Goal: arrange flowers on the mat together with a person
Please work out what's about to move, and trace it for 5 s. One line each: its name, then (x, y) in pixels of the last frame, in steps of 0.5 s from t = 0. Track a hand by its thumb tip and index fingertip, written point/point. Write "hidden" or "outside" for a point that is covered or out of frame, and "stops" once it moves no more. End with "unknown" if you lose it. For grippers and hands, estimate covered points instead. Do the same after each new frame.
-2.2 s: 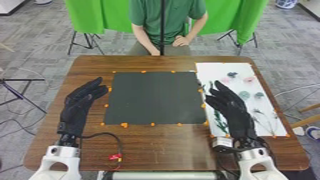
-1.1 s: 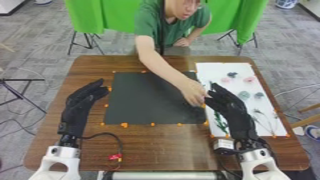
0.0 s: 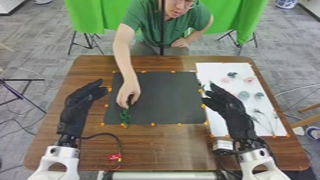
branched stem with buds: (263, 120) (263, 120) (263, 120) (263, 120) (263, 120) (263, 120) (263, 120) (264, 119) (265, 118) (241, 99) (192, 90)
right robot hand: (218, 102)/(211, 84) (217, 102)/(209, 84) (215, 103)/(207, 85) (216, 101)/(210, 85) (228, 94)/(231, 84) (245, 106)/(251, 97) (261, 118)/(270, 111) (262, 118)/(272, 114) (263, 117)/(270, 114) (241, 98)/(248, 97) (194, 90)/(200, 88)
human hand on the left: (132, 102)/(127, 107) (133, 100)/(128, 106) (135, 87)/(131, 94) (145, 43)/(143, 50) (147, 43)/(146, 50) stops
human hand on the right: (176, 40)/(171, 46) (176, 40)/(171, 46) (176, 40)/(171, 45) (176, 38)/(171, 45) (176, 37)/(172, 45) (176, 37)/(172, 45) (176, 37)/(173, 45) (169, 3)/(166, 8) outside (171, 1)/(167, 3) (175, 25)/(171, 31)

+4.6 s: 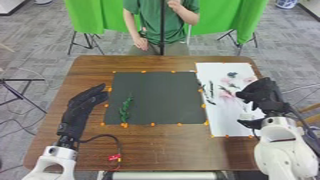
branched stem with buds: (235, 95) (181, 89) (156, 96) (143, 106) (146, 110) (148, 111) stops
right robot hand: (236, 94)/(242, 93) (183, 89)/(190, 87) (157, 96)/(163, 93) (145, 105)/(151, 102) (143, 107)/(150, 104) (140, 102)/(152, 97) (156, 98)/(166, 94) (170, 94)/(177, 89) (183, 90)/(187, 83) (195, 86)/(197, 76) (213, 94)/(217, 78)
human hand on the left: (147, 43)/(146, 50) (148, 43)/(147, 50) (148, 43)/(147, 50) (148, 43)/(147, 50) (148, 43)/(147, 50) (148, 43)/(147, 50) (148, 43)/(147, 50) (148, 43)/(147, 50) (148, 43)/(147, 50) (148, 43)/(147, 50) (129, 41)/(125, 48)
human hand on the right: (171, 1)/(167, 3) (176, 31)/(173, 38) (177, 37)/(174, 44) stops

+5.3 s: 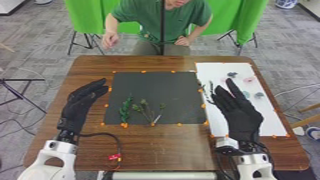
dark green forked sprig: (207, 93) (207, 93) (198, 89) (180, 92) (178, 107) stops
left robot hand: (94, 95)/(106, 79) (93, 96)/(104, 80) (93, 96)/(104, 80) (93, 96)/(104, 80) (93, 96)/(103, 81) (92, 96)/(103, 81) (92, 96)/(103, 81) (91, 96)/(102, 81) (91, 95)/(102, 81) (91, 95)/(101, 80) (83, 94)/(94, 80)
right robot hand: (224, 100)/(229, 80) (223, 100)/(227, 80) (222, 101)/(225, 81) (222, 101)/(224, 83) (221, 102)/(222, 84) (221, 100)/(223, 83) (223, 95)/(227, 82) (225, 91)/(231, 81) (225, 95)/(231, 85) (223, 102)/(228, 94) (222, 100)/(224, 93)
human hand on the left: (116, 40)/(110, 47) (183, 83)/(181, 90) (202, 89)/(199, 93) (184, 94)/(180, 96) (174, 95)/(170, 98) (160, 66)/(157, 70) (153, 51)/(152, 56) (146, 38)/(149, 44) stops

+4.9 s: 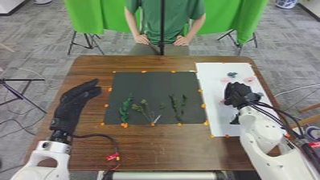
large pink flower: (228, 98) hidden hidden hidden (118, 100) (118, 105) stops
left robot hand: (87, 95)/(98, 80) (59, 94)/(70, 78) (61, 96)/(72, 80) (63, 98)/(74, 82) (65, 99)/(75, 84) (65, 100)/(75, 84) (68, 100)/(78, 85) (71, 100)/(81, 86) stops
right robot hand: (225, 102)/(226, 96) (208, 80)/(210, 75) (174, 88)/(173, 82) (139, 95)/(137, 88) (112, 101)/(108, 93) (112, 102)/(107, 93) (155, 101)/(155, 88) (198, 100)/(202, 84) (233, 99)/(240, 80) stops
human hand on the left: (146, 38)/(149, 44) (146, 38)/(149, 44) (146, 38)/(149, 44) (146, 38)/(149, 44) (146, 38)/(149, 44) (146, 38)/(149, 44) (155, 50)/(155, 55) (163, 62)/(162, 66) (170, 70)/(168, 75) (173, 68)/(170, 72) (175, 66)/(173, 70)

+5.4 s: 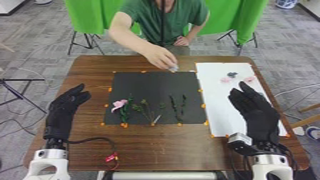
round light blue flower: (173, 67) (151, 77) (129, 87) stops
left robot hand: (74, 99)/(83, 84) (73, 99)/(83, 85) (73, 100)/(83, 85) (72, 100)/(82, 86) (72, 100)/(82, 86) (73, 100)/(83, 86) (73, 100)/(83, 86) (69, 100)/(80, 85) (59, 99)/(70, 84) (55, 98)/(67, 85) (58, 98)/(70, 85)
right robot hand: (235, 100)/(242, 82) (235, 101)/(241, 83) (235, 102)/(241, 84) (234, 102)/(241, 85) (246, 91)/(251, 80) (254, 89)/(260, 81) (255, 95)/(260, 88) (254, 98)/(257, 92) (235, 83)/(238, 76) (178, 78)/(178, 71) (134, 89)/(131, 82)
human hand on the left: (177, 64)/(174, 68) (154, 74)/(151, 79) (132, 84)/(127, 90) (137, 40)/(134, 46) (145, 38)/(146, 44) (148, 37)/(151, 43) stops

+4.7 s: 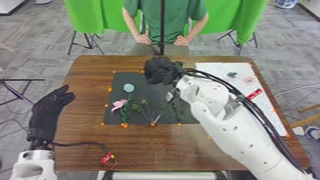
left robot hand: (56, 98)/(68, 86) (59, 98)/(71, 85) (61, 97)/(73, 84) (62, 97)/(74, 84) (62, 97)/(74, 84) (63, 98)/(75, 85) (65, 98)/(77, 85) (73, 98)/(85, 84) stops
right robot hand: (149, 82)/(146, 74) (135, 92)/(131, 84) (135, 98)/(131, 91) (136, 102)/(132, 94) (137, 103)/(133, 95) (168, 73)/(164, 67) (211, 42)/(209, 37) (226, 94)/(232, 73) (234, 92)/(241, 73) (230, 96)/(236, 76) (229, 98)/(234, 78)
human hand on the left: (148, 37)/(151, 43) (148, 37)/(151, 43) (148, 37)/(151, 43) (148, 37)/(151, 43) (148, 37)/(151, 43) (148, 36)/(151, 43) (145, 36)/(146, 43) (125, 39)/(122, 48) (202, 81)/(199, 87) (224, 81)/(227, 76) (221, 79)/(223, 76)

